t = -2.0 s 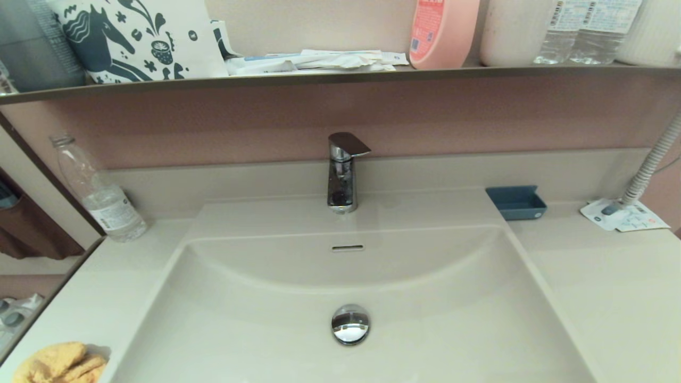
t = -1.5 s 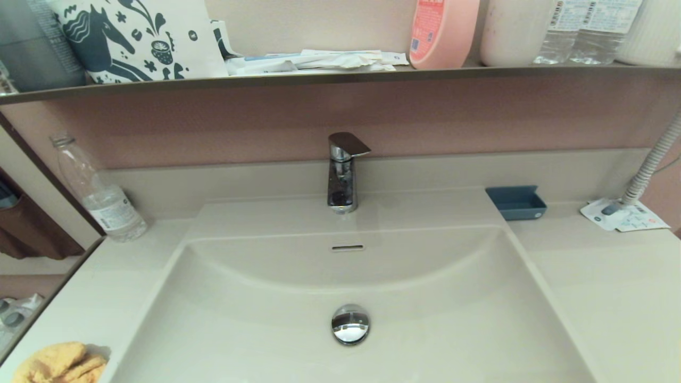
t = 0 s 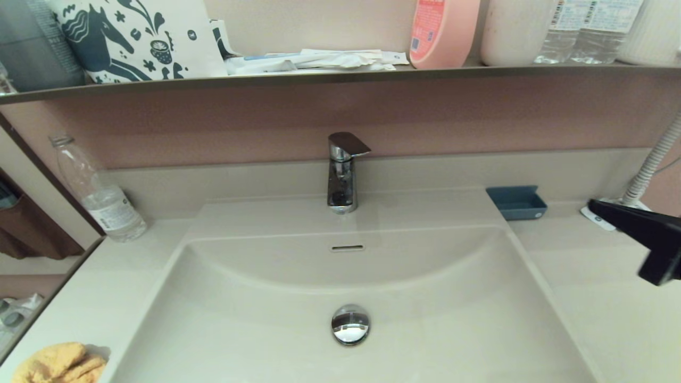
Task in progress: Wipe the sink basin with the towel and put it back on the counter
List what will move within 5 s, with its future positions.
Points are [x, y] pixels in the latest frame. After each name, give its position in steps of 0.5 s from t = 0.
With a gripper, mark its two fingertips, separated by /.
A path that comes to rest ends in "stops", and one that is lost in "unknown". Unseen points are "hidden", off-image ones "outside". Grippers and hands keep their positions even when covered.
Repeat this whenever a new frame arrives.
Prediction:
robot's right gripper: [584, 203]/[584, 203] [429, 179]/[430, 179] [370, 167]/[371, 166] [343, 151]/[344, 150] [339, 129]/[340, 129] [341, 139]/[342, 138] [338, 126]/[340, 125] [335, 109]/[336, 109] [338, 123]/[339, 123] [354, 138]/[355, 137] [466, 160]/[467, 159]

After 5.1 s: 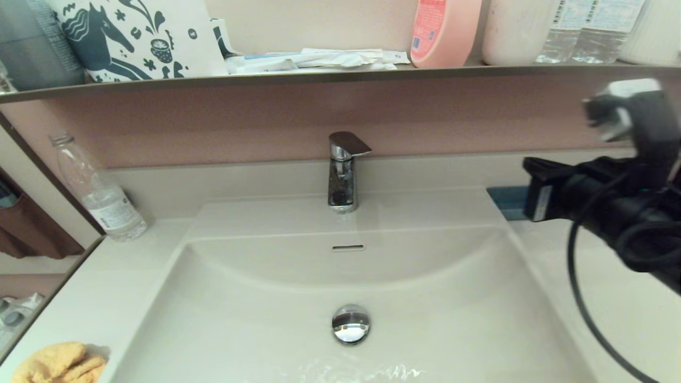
robot's left gripper: outside outside outside outside outside outside outside [7, 382]/[9, 382] outside outside outside/[47, 335]
robot's right gripper: [521, 160]/[522, 160] outside outside outside outside outside stops

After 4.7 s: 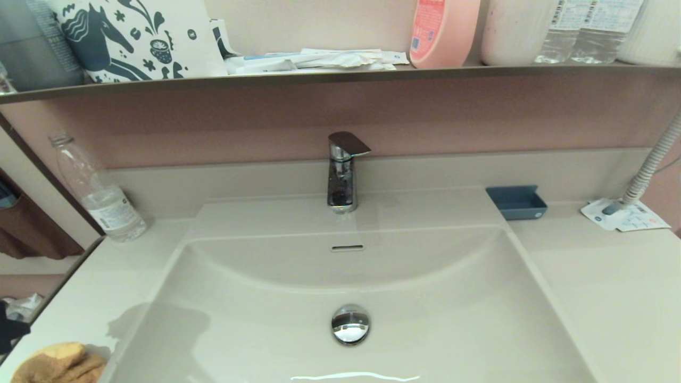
orange towel: [60, 370] [60, 370] [60, 370] [60, 370] [54, 363] [48, 346] [54, 335] [61, 324] [98, 299] [178, 292] [234, 307]
robot's left gripper: outside/[22, 333] outside/[66, 340] outside/[79, 349] [16, 377]/[72, 352] [43, 367]/[45, 366] [11, 318]/[13, 317] outside outside [91, 279]/[92, 278] [168, 253]/[170, 253] [236, 280]/[238, 280]

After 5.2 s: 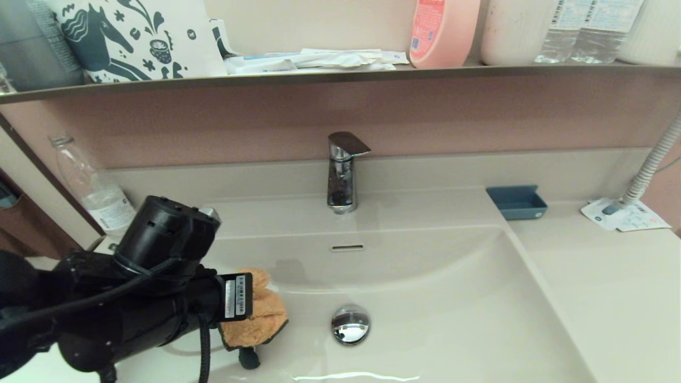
orange towel: [249, 314] [270, 328] [296, 336] [335, 334] [364, 332] hidden hidden hidden hidden hidden hidden
robot's left gripper: [239, 287]/[241, 287] [275, 283]/[277, 283] [318, 303]/[320, 303] [356, 293]/[357, 293] [400, 296]/[401, 296] [444, 334]/[446, 334] outside outside outside [348, 371]/[350, 371] [433, 372]/[435, 372]

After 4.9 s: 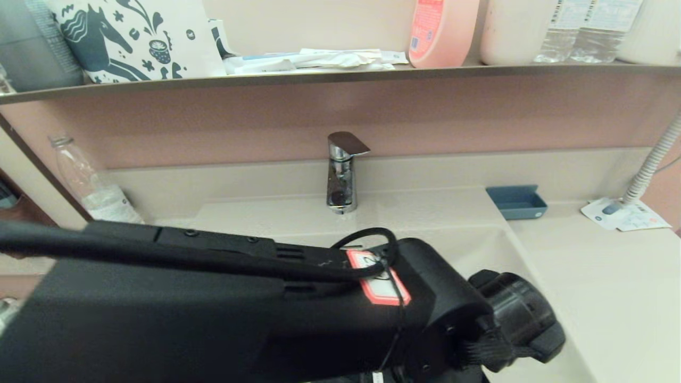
orange towel: hidden hidden hidden hidden hidden [294, 362] [314, 349] [325, 343] hidden [238, 338] [177, 321]
robot's left gripper: [410, 359]/[412, 359] outside [409, 369]/[411, 369] outside [298, 356]/[300, 356] [308, 311]/[310, 312] [339, 289]/[340, 289] [363, 298]/[364, 299] [324, 293]/[326, 294] [227, 301]/[229, 301] [145, 283]/[148, 283]

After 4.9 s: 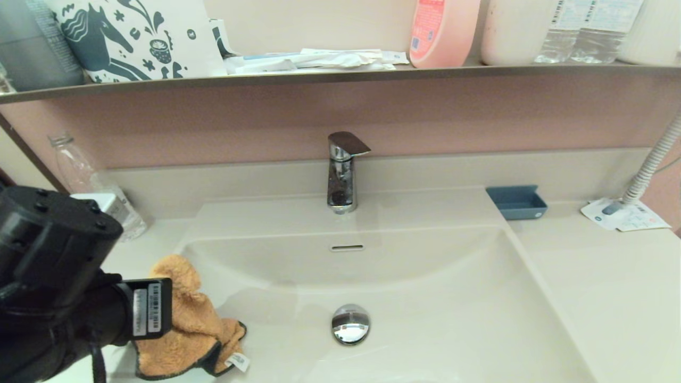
orange towel: [184, 326] [159, 307] [124, 290] [87, 274] [73, 297] [79, 314] [94, 317] [110, 302] [123, 282] [120, 284] [98, 307]
robot's left gripper: [157, 287]/[160, 287] [122, 269]/[125, 269] [85, 239]/[87, 239] [37, 239]/[40, 239] [15, 277]/[18, 277] [64, 291]/[66, 290] [95, 305]/[96, 304] [126, 300]/[128, 299] [144, 274]/[145, 274] [132, 289]/[133, 289] [103, 314]/[105, 314]

